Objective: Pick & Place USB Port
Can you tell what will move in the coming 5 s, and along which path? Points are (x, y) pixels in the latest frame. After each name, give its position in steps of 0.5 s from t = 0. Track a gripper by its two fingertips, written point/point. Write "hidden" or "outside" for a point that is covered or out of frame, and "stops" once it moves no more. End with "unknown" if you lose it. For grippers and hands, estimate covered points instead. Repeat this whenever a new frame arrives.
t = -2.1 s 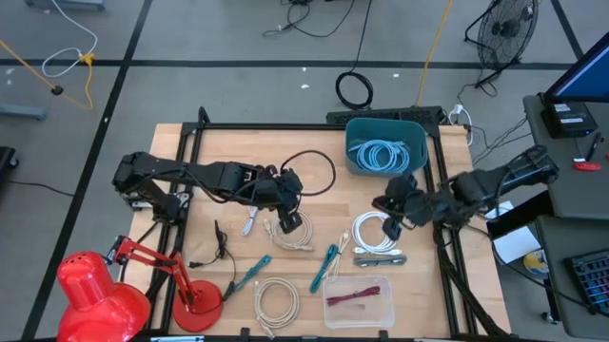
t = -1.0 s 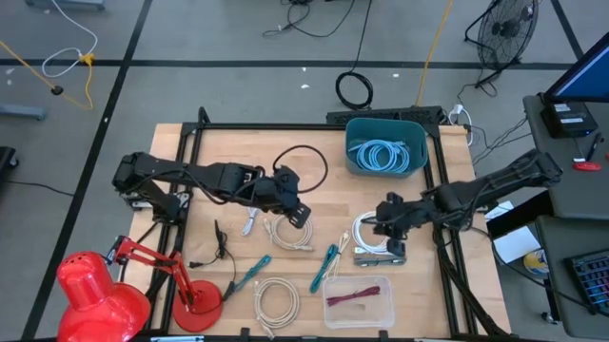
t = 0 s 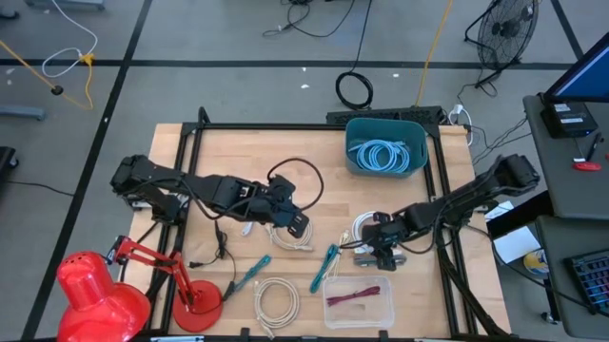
white coiled cable: (375, 234) (376, 231) (379, 224) (385, 192) (389, 150) (380, 141) (376, 142) (375, 146) (373, 150) stops
robot's left gripper: (299, 208)/(302, 210) (299, 208)/(302, 210) (300, 205)/(302, 207) (300, 196)/(303, 198) (300, 198)/(303, 200) (299, 208)/(301, 210) (289, 211)/(290, 214) (288, 212)/(289, 215) (287, 214)/(288, 217) stops
robot's right gripper: (371, 254)/(370, 245) (374, 252)/(374, 245) (376, 248)/(376, 245) (377, 216)/(377, 212) (376, 162)/(378, 159) (365, 147)/(367, 145) (359, 145)/(362, 144) (358, 151)/(360, 149) (358, 160)/(360, 158) (363, 159)/(365, 157) (363, 159)/(365, 156)

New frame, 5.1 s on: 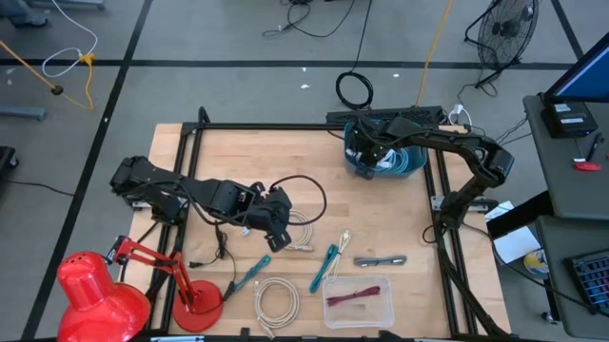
robot's left gripper: (283, 216)/(285, 219) (283, 216)/(285, 219) (283, 216)/(285, 219) (283, 216)/(285, 219) (283, 216)/(285, 219) (285, 211)/(287, 214) (286, 213)/(287, 216) (265, 207)/(267, 209) (239, 222)/(241, 224) (252, 216)/(264, 220) (241, 218)/(255, 223)
robot's right gripper: (363, 160)/(364, 157) (366, 166)/(367, 163) (369, 173)/(370, 170) (367, 167)/(369, 163) (367, 168)/(371, 161) (358, 144)/(362, 138) (371, 151)/(373, 145) (374, 185)/(374, 179) (378, 210)/(377, 203) stops

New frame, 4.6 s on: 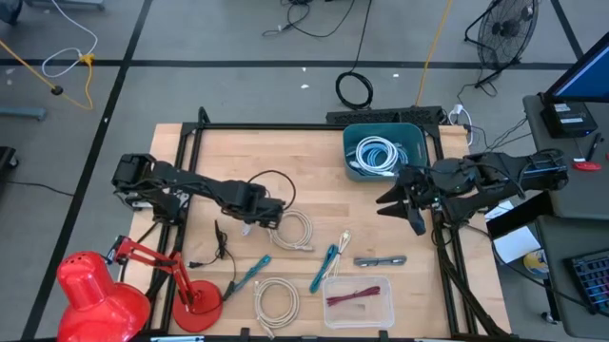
small white bundled USB cable: (251, 217) (251, 217) (250, 217) (250, 217) (250, 216) (250, 216) (261, 211) (295, 199) (320, 190) (330, 190) (337, 192)
robot's left gripper: (248, 216)/(261, 220) (240, 219)/(254, 224) (231, 224)/(245, 228) (242, 222)/(250, 225) (244, 218)/(250, 220) (245, 222)/(253, 225) (245, 224)/(246, 224) (276, 214)/(277, 214) (334, 188)/(334, 189) (343, 184)/(343, 184) (342, 203)/(342, 203)
robot's right gripper: (377, 211)/(377, 203) (378, 213)/(377, 204) (378, 213)/(377, 205) (378, 213)/(377, 204) (378, 213)/(377, 205) (378, 213)/(377, 205) (378, 213)/(377, 205) (381, 214)/(381, 206) (371, 198)/(370, 190) (356, 197)/(355, 188) (349, 197)/(348, 188)

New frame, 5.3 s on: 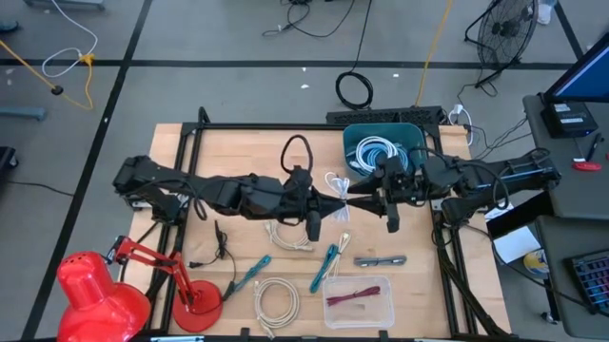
small white bundled USB cable: (339, 197) (339, 197) (339, 197) (338, 199) (344, 207) (358, 222) (362, 269) (351, 299) (355, 307) (364, 312) (367, 313)
robot's left gripper: (345, 202)/(345, 203) (346, 203)/(346, 203) (346, 201)/(346, 201) (345, 204)/(347, 209) (340, 201)/(341, 206) (307, 181)/(310, 186) (299, 188)/(302, 193) (284, 215)/(287, 220) (273, 235)/(276, 241) stops
robot's right gripper: (346, 200)/(345, 191) (346, 200)/(345, 191) (345, 198)/(345, 195) (345, 200)/(345, 200) (346, 201)/(346, 201) (359, 210)/(359, 210) (376, 267)/(376, 266) (357, 305)/(357, 305) (361, 307)/(361, 307) (366, 308)/(366, 308) (368, 312)/(368, 312)

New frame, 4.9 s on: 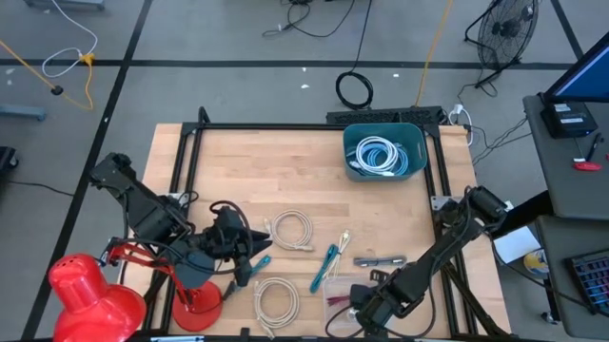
teal bundled USB cable: (250, 274) (250, 274) (250, 274) (250, 274) (250, 274) (250, 274) (250, 274) (250, 274) (251, 274) (254, 276) (255, 235)
robot's left gripper: (270, 238)/(273, 244) (270, 238)/(272, 244) (270, 238)/(272, 244) (271, 238)/(273, 244) (263, 271)/(266, 277) (248, 277)/(251, 282) (233, 272)/(245, 285) (239, 269)/(247, 280) (236, 278)/(244, 289) (239, 283)/(239, 284) (250, 249)/(250, 249)
robot's right gripper: (368, 312)/(368, 312) (373, 309)/(373, 309) (374, 316)/(375, 313) (351, 307)/(352, 299) (330, 289)/(330, 281) (329, 287)/(329, 279) (329, 285)/(329, 277) (329, 285)/(329, 276) (329, 285)/(329, 277) (330, 286)/(330, 278) (325, 280)/(326, 272)

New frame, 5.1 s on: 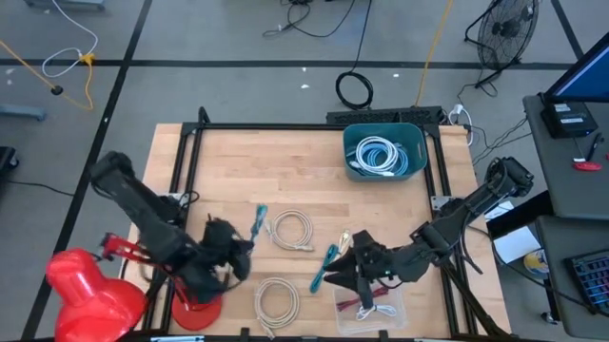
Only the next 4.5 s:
teal bundled USB cable: (255, 229) (279, 240) (294, 245) (301, 245) (308, 245) (309, 250) (324, 273) (358, 296) (364, 302) (364, 303)
red desk lamp: (128, 294) (132, 281) (134, 275) stops
robot's left gripper: (254, 245)/(254, 245) (281, 257)/(281, 257) (306, 258)/(306, 258) (309, 265)/(309, 265) (312, 265)/(312, 265) (312, 263)/(312, 266) (295, 246)/(297, 259) (290, 237)/(295, 247) (288, 242)/(293, 252) (287, 241)/(292, 252)
robot's right gripper: (324, 277)/(324, 269) (317, 255)/(316, 246) (313, 257)/(311, 243) (310, 257)/(308, 244) (308, 253)/(307, 241) (308, 251)/(308, 249) (323, 284)/(322, 282) (359, 299)/(359, 297) (370, 303)/(370, 301) (366, 301)/(366, 299)

